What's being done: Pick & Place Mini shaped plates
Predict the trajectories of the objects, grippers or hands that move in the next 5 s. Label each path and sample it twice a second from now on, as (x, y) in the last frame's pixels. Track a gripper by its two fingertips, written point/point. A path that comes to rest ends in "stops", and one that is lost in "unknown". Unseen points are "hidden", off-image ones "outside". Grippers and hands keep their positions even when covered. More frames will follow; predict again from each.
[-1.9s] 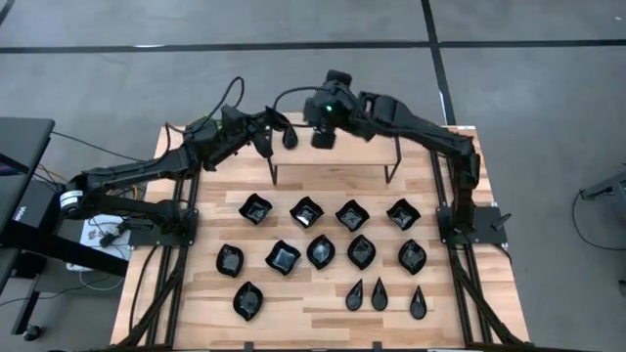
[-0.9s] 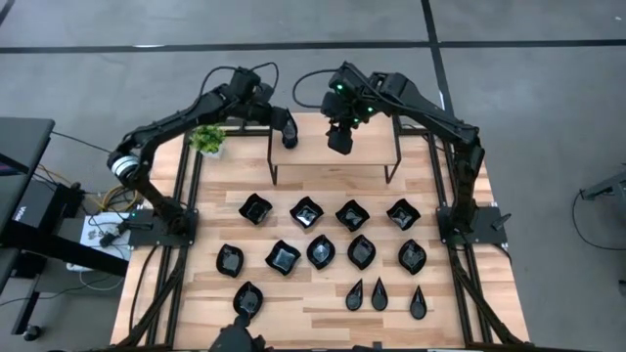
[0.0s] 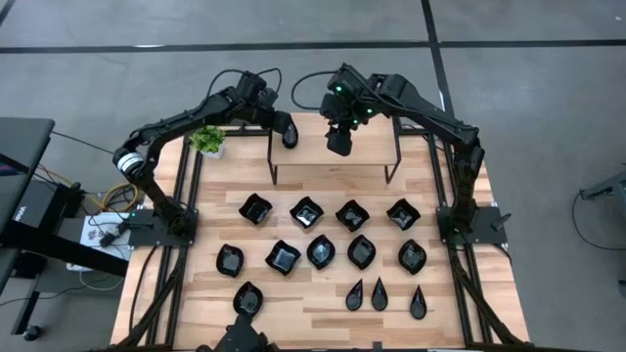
robot's left gripper: (289, 125)/(289, 125) (289, 124)/(289, 124) (289, 125)/(290, 125) (289, 125)/(290, 125) (289, 125)/(290, 125) (288, 128)/(289, 128) (285, 121)/(290, 122) (278, 130)/(281, 134) (272, 178)/(273, 183) (260, 188)/(261, 193) (259, 193)/(259, 199)
robot's right gripper: (326, 136)/(329, 125) (326, 136)/(328, 125) (332, 118)/(335, 109) (345, 112)/(349, 102) (364, 127)/(369, 117) (363, 125)/(368, 115) (363, 125)/(369, 116) (364, 127)/(369, 118) (369, 152)/(371, 141) (382, 204)/(382, 193) (376, 262)/(378, 253)

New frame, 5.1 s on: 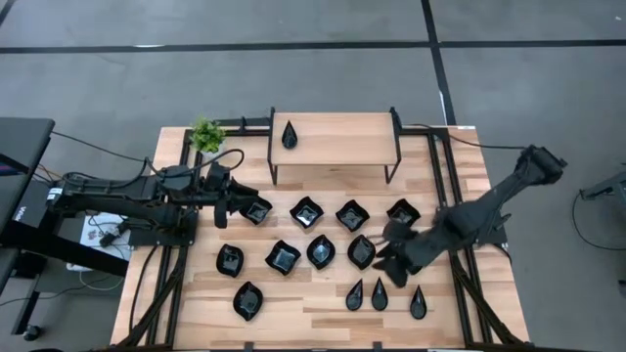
robot's right gripper: (373, 268)/(376, 258) (364, 289)/(369, 281) (361, 297)/(365, 292) (358, 296)/(361, 293) (359, 292)/(362, 289) (360, 293)/(363, 290) (357, 297)/(360, 294) stops

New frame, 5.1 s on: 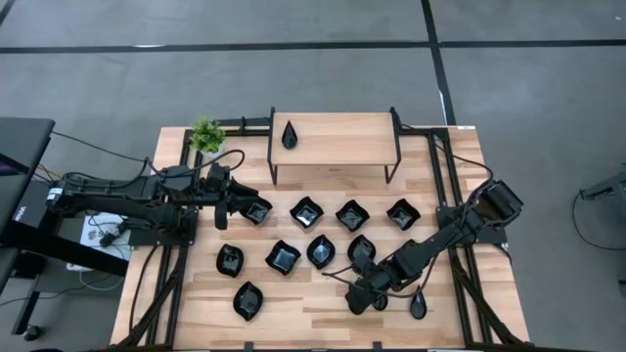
black teardrop dish: (356, 299) (352, 298) (331, 260) (310, 223) (299, 192) (292, 171) stops
robot's left gripper: (259, 193)/(259, 199) (259, 193)/(259, 199) (259, 192)/(259, 199) (268, 201)/(267, 208) (279, 192)/(280, 200) (274, 167)/(279, 178) (280, 162)/(285, 173) (283, 161)/(288, 170) (284, 162)/(285, 165) stops
robot's right gripper: (358, 296)/(358, 296) (355, 293)/(355, 293) (339, 269)/(339, 269) (319, 209)/(319, 209) (305, 183)/(305, 183) (298, 163)/(298, 163) (296, 162)/(296, 162) (295, 161)/(295, 161) (292, 163)/(292, 163) (292, 165)/(292, 165) (292, 165)/(296, 160)

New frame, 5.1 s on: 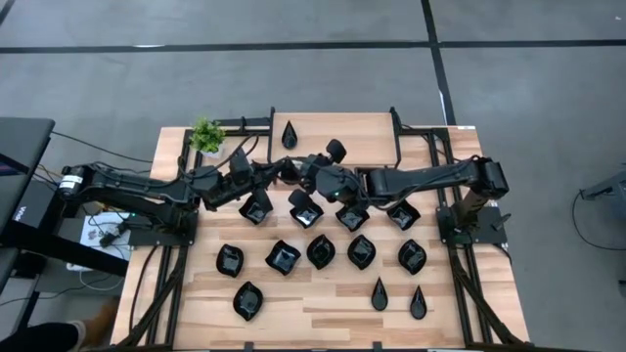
black teardrop dish: (289, 171) (285, 156) (291, 138) (294, 130) (292, 130) stops
robot's left gripper: (285, 164)/(285, 164) (282, 152)/(282, 152) (293, 123)/(293, 123) (290, 120)/(290, 120) (285, 123)/(285, 123) (285, 123)/(285, 123) (285, 123)/(285, 123) (286, 123)/(286, 123) (285, 123)/(287, 124) (285, 122)/(288, 122) (288, 178)/(290, 180)
robot's right gripper: (293, 165)/(299, 158) (329, 156)/(338, 146) (346, 165)/(352, 157) (361, 168)/(366, 160) (376, 180)/(380, 171) (390, 182)/(392, 175) (392, 186)/(393, 178) (392, 186)/(393, 178) (392, 186)/(393, 178) (392, 186)/(393, 178) (392, 192)/(393, 186)

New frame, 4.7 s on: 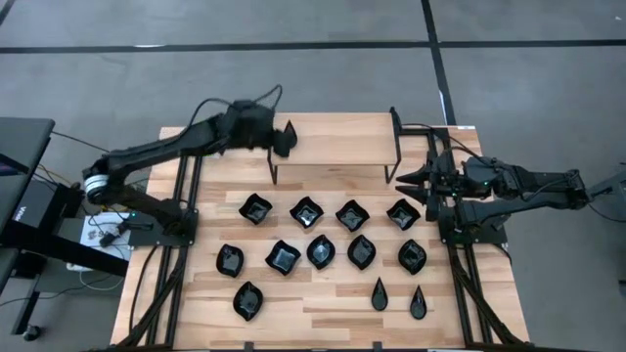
robot's left gripper: (292, 137)/(294, 139) (283, 191)/(284, 193) (263, 200)/(264, 203) stops
robot's right gripper: (392, 187)/(393, 180) (390, 207)/(388, 200) (392, 275)/(393, 270) (396, 294)/(399, 290) (388, 292)/(392, 288) (382, 293)/(389, 287) (381, 289)/(387, 284) (379, 293)/(385, 287) (381, 293)/(385, 289) stops

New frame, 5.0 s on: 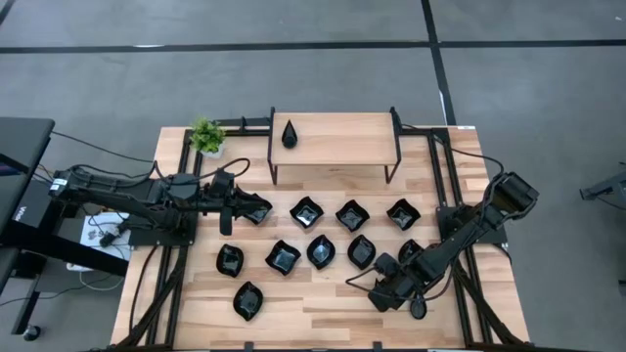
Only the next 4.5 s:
black teardrop dish: (379, 297) (376, 298) (343, 250) (324, 167) (313, 147) (306, 144) (300, 147) (299, 152) stops
robot's left gripper: (264, 201)/(264, 204) (264, 201)/(264, 204) (268, 202)/(269, 206) (272, 176)/(274, 185) (287, 150)/(293, 160) (291, 138)/(298, 147) (289, 137)/(297, 146) (292, 141)/(298, 149) (298, 148)/(298, 148) (298, 147)/(298, 148)
robot's right gripper: (382, 292)/(382, 292) (376, 293)/(376, 293) (342, 239)/(342, 239) (327, 162)/(327, 162) (317, 140)/(317, 140) (302, 141)/(302, 141) (301, 141)/(301, 141) (303, 145)/(303, 145) stops

